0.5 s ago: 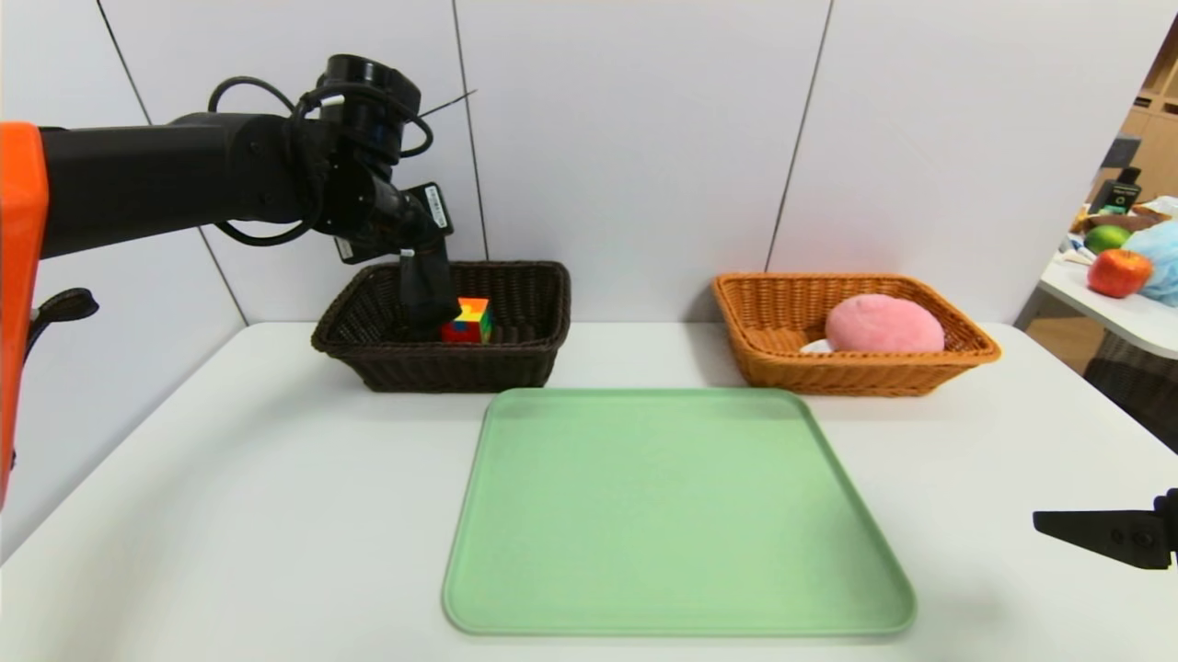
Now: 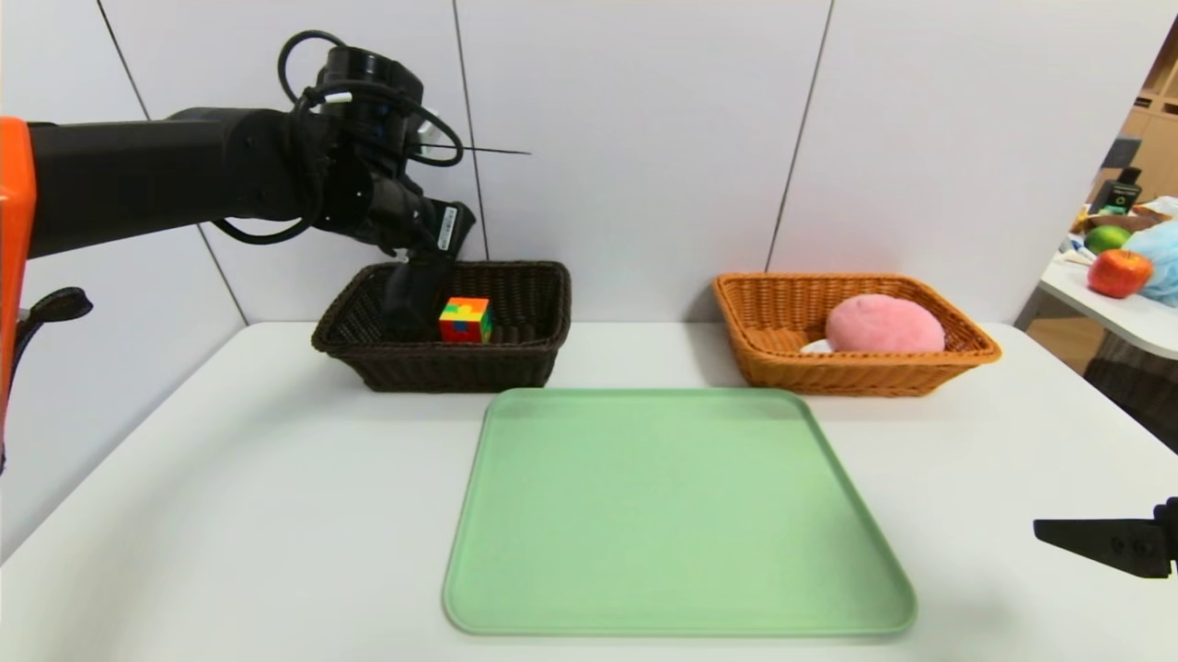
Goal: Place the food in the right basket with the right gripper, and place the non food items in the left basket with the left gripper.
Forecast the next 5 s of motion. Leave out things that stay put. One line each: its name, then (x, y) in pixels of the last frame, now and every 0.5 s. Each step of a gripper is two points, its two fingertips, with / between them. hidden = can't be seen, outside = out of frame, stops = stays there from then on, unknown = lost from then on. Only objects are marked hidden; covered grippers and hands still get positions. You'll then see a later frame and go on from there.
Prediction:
black case: (416, 307) (438, 320) (459, 333) stops
robot's left gripper: (425, 231)/(427, 231) (445, 234)/(447, 235) (445, 265)/(445, 267) (436, 243)/(458, 274) (372, 245)/(439, 269) (226, 363)/(334, 361) (55, 480)/(200, 469) outside/(103, 571) outside/(9, 658) outside outside
robot's right gripper: (1039, 513)/(1156, 514) (1045, 520)/(1163, 521) (1050, 525)/(1169, 527) (1051, 523)/(1171, 525) (1052, 521)/(1171, 523) (1060, 532)/(1176, 529) (1116, 558)/outside outside outside stops

